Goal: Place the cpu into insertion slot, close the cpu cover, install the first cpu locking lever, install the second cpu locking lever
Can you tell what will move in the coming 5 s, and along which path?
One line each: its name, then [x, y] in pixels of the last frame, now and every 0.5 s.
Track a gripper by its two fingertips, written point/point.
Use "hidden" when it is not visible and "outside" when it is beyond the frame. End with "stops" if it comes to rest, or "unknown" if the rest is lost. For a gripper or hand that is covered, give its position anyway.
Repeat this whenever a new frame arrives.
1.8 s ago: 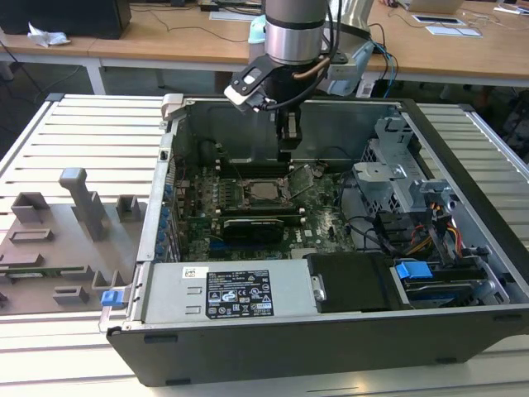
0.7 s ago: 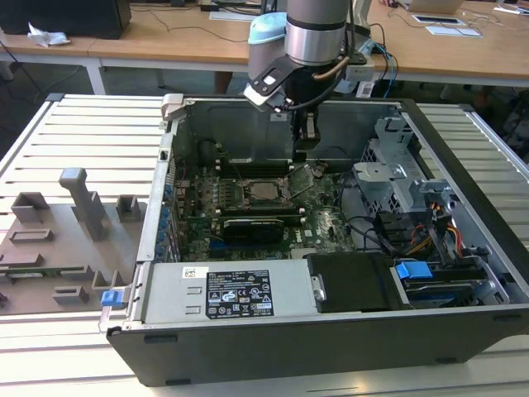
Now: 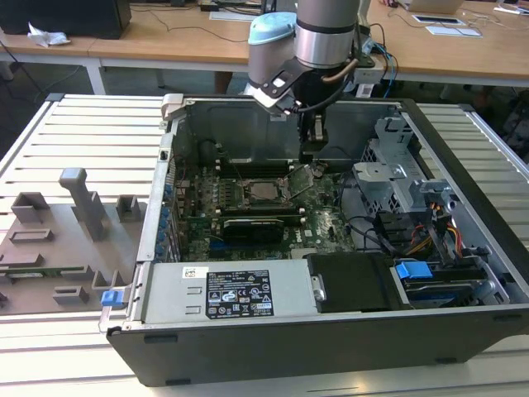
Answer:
metal cpu socket cover: [299, 180] [299, 180] [299, 180] [299, 180] [299, 180] [299, 180] [297, 180] [292, 178] [289, 178] [285, 178] [282, 179]
gripper: [305, 163]/[305, 162] [318, 164]/[318, 164] [325, 164]/[325, 164] [324, 169]/[323, 169] [321, 176]/[321, 176] [319, 177]/[319, 177] [313, 177]/[313, 177] [307, 177]/[306, 177] [302, 177]/[302, 177] [299, 177]/[299, 177] [295, 177]/[295, 177]

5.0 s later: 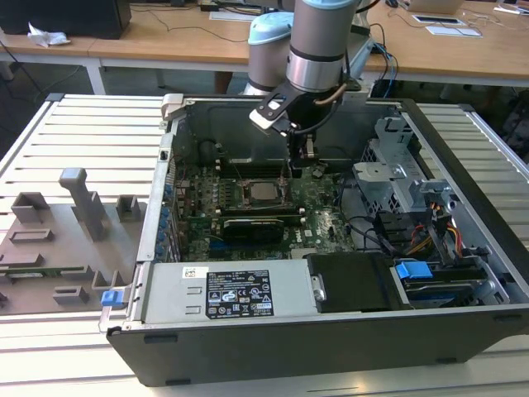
metal cpu socket cover: [282, 179] [267, 189] stops
gripper: [295, 177]/[295, 177] [290, 177]/[290, 177] [287, 177]/[287, 177] [281, 177]/[281, 177] [274, 177]/[274, 177] [271, 177]/[271, 177] [269, 177]/[269, 177] [265, 178]/[265, 178] [263, 178]/[263, 178] [260, 179]/[260, 178] [258, 180]/[258, 180]

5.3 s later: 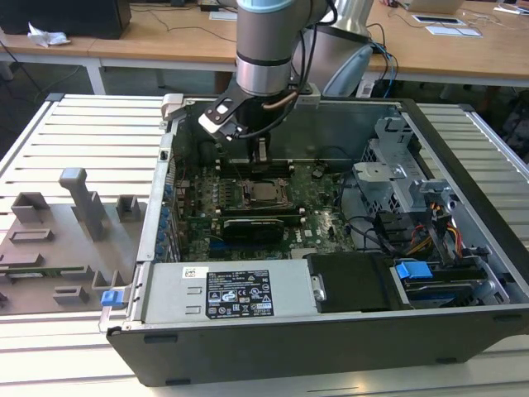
metal cpu locking lever: [242, 191] [243, 191] [244, 192] [245, 192] [252, 195] [260, 199] stops
gripper: [255, 181]/[255, 180] [252, 181]/[252, 181] [250, 184]/[250, 184] [248, 188]/[248, 188] [247, 189]/[247, 189] [251, 189]/[251, 189] [258, 189]/[258, 189] [266, 188]/[266, 187] [268, 183]/[268, 183] [268, 179]/[268, 179] [268, 177]/[268, 177]

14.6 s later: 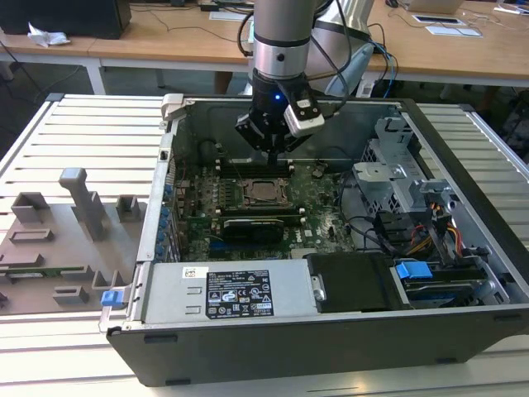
gripper: [273, 168]/[272, 168] [273, 168]/[272, 168] [273, 168]/[272, 168] [273, 168]/[272, 168] [273, 168]/[272, 168] [267, 168]/[267, 168] [258, 168]/[258, 168] [246, 168]/[246, 168] [242, 168]/[242, 168] [238, 168]/[238, 168] [233, 167]/[233, 167]

